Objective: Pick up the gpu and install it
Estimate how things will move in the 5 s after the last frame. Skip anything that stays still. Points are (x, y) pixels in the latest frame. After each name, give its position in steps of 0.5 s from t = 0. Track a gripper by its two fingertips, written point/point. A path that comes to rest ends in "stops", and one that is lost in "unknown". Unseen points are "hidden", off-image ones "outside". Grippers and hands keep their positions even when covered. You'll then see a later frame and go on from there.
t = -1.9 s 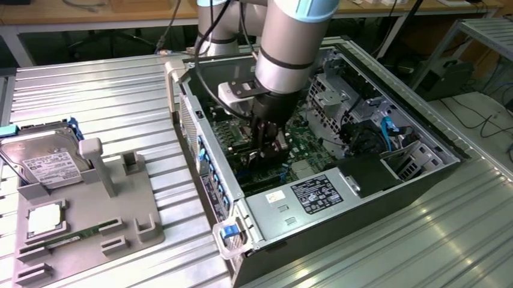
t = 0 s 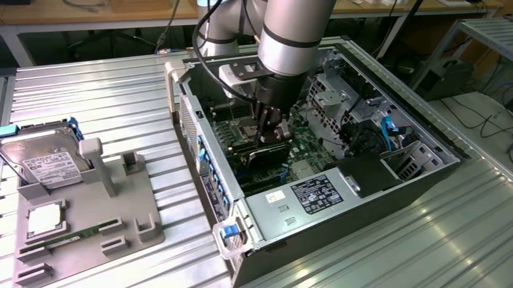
gripper: (260, 143)/(261, 144) (260, 143)/(261, 144) (260, 143)/(261, 144) (259, 144)/(259, 144) (249, 146)/(249, 146) (241, 147)/(241, 147) (234, 147)/(234, 148) (227, 147)/(227, 147) (225, 147)/(225, 147) stops

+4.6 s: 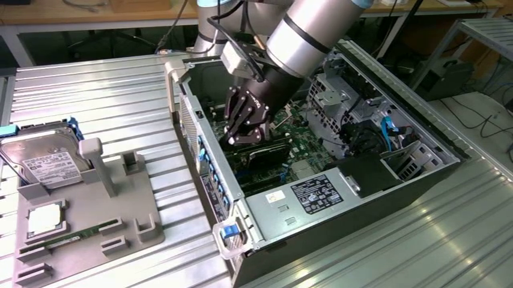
gripper: (223, 148)/(223, 148) (222, 150)/(222, 150) (221, 151)/(221, 151) (225, 150)/(225, 150) (227, 149)/(227, 149) (233, 149)/(233, 149) (240, 150)/(240, 150) (243, 149)/(243, 149) (246, 146)/(246, 147) (250, 146)/(251, 146) (252, 147)/(252, 147)

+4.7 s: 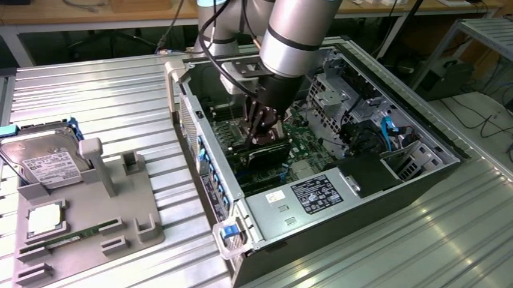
gripper: (252, 146)/(252, 147) (250, 148)/(250, 148) (246, 150)/(246, 151) (242, 152)/(242, 152) (239, 152)/(239, 153) (238, 153)/(238, 153) (238, 153)/(239, 153) (239, 153)/(239, 153) (238, 155)/(239, 155) (238, 156)/(238, 156) (239, 151)/(239, 152)

